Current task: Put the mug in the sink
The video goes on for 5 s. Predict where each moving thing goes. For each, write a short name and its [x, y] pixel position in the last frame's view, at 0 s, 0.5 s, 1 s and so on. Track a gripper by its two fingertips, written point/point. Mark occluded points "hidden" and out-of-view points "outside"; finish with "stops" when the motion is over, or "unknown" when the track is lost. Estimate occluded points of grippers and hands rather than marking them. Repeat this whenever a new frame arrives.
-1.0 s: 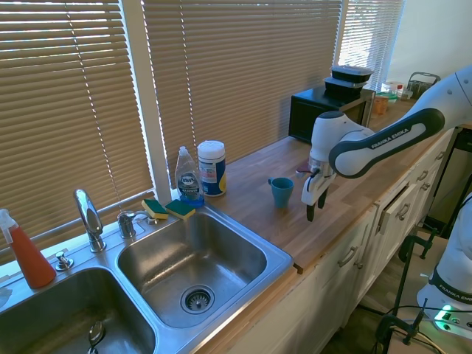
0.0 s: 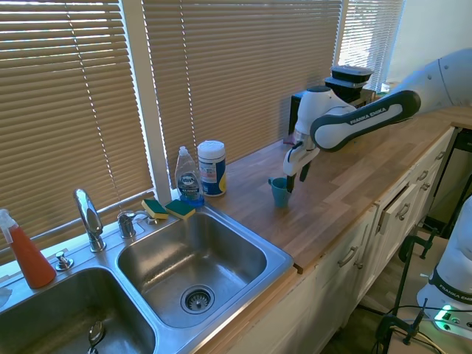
teal mug: [281, 192] [281, 192] [281, 192] [281, 192] [278, 194] [278, 191] [261, 193] [233, 216] [211, 241] [206, 258] [202, 275]
gripper: [302, 183]/[291, 193] [281, 186]/[268, 195] [277, 198]/[264, 207] [275, 200]/[266, 207] [273, 204]/[269, 207] [271, 201]/[271, 201] [254, 202]/[254, 202] [226, 219]/[225, 220] [202, 261]/[202, 261] [200, 285]/[200, 285] [197, 287]/[197, 288]

